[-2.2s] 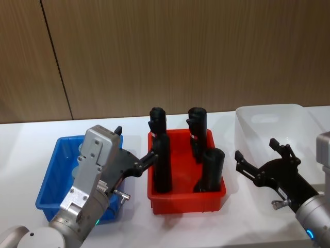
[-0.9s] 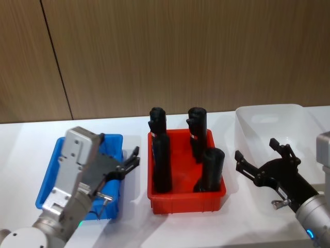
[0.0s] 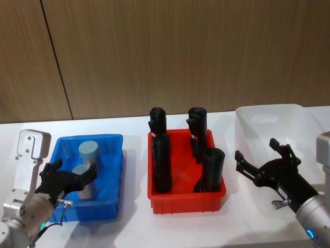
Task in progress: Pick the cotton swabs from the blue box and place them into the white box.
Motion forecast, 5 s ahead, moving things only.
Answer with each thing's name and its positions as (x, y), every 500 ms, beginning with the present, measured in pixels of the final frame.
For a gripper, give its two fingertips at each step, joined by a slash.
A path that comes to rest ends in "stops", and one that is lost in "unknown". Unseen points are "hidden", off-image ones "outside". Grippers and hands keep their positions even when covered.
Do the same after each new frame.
cotton swab jar with blue lid: (85, 182) (85, 182) (85, 182) (86, 178) (87, 174) (91, 169) (106, 162) (120, 156) (134, 159) (147, 168) (160, 177)
robot's left gripper: (60, 164)/(92, 169) (63, 172)/(93, 176) (68, 174)/(97, 178) (71, 175)/(97, 179) (76, 175)/(95, 178) (80, 160)/(99, 165) (94, 144)/(112, 152) (111, 142)/(128, 153) (131, 146)/(144, 160) (149, 156)/(158, 173) (157, 162)/(165, 180)

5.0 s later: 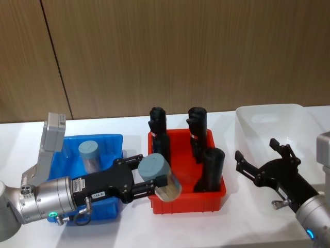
robot's left gripper: (157, 162)/(165, 180) (159, 164)/(166, 182) (160, 164)/(167, 183) (160, 165)/(167, 183) (160, 165)/(167, 183) (160, 165)/(167, 183) (160, 165)/(167, 183) (160, 165)/(167, 183) (160, 165)/(167, 183) (160, 165)/(167, 183) (159, 162)/(168, 186)
robot's right gripper: (237, 153)/(270, 141) (229, 158)/(261, 143) (216, 172)/(243, 150) (198, 192)/(219, 163) (182, 204)/(199, 172) (172, 209)/(187, 174) (163, 209)/(177, 174) (155, 208)/(169, 174) (153, 203)/(163, 178) (152, 201)/(161, 178) (150, 201)/(159, 178)

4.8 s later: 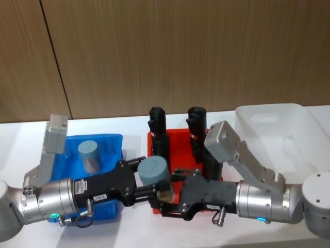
cotton swab jar with blue lid: (156, 179) (160, 177) (176, 169) (209, 155) (246, 138) (275, 127) (284, 157) (292, 169) (301, 173) (301, 175) (306, 174)
robot's left gripper: (160, 165)/(167, 184) (158, 161)/(168, 189) (157, 161)/(168, 188) (158, 161)/(168, 188) (158, 161)/(168, 188) (158, 161)/(168, 188) (158, 161)/(168, 188) (157, 161)/(168, 188) (158, 159)/(173, 185) (156, 155)/(175, 179) (151, 151)/(174, 173)
robot's right gripper: (150, 201)/(160, 178) (152, 199)/(162, 176) (167, 190)/(178, 169) (199, 174)/(211, 156) (234, 153)/(249, 139) (263, 138)/(280, 129) (273, 135)/(292, 127) (271, 135)/(298, 124) (261, 141)/(289, 129) (248, 147)/(277, 134) (239, 151)/(271, 139)

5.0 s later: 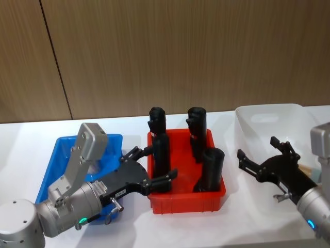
robot's left gripper: (151, 151)/(174, 173) (144, 146)/(171, 166) (134, 140)/(164, 158) (122, 133)/(155, 149) (119, 132)/(153, 147) stops
robot's right gripper: (239, 151)/(271, 139) (237, 153)/(270, 141) (237, 153)/(270, 141) (237, 153)/(270, 141) (237, 153)/(270, 141) (233, 156)/(266, 143) (221, 167)/(250, 152) (210, 171)/(236, 155) (205, 169)/(230, 154) (202, 166)/(224, 153) (204, 162)/(215, 155)

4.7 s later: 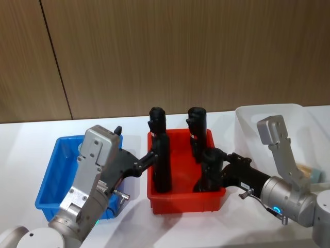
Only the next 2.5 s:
black trash bag roll: (210, 172) (210, 166) (216, 150) (237, 124) (267, 106) (273, 116)
robot's right gripper: (202, 164)/(220, 154) (204, 160)/(214, 153) (212, 135)/(221, 130) (238, 100)/(248, 95) (265, 88)/(276, 85) (272, 98)/(283, 95)

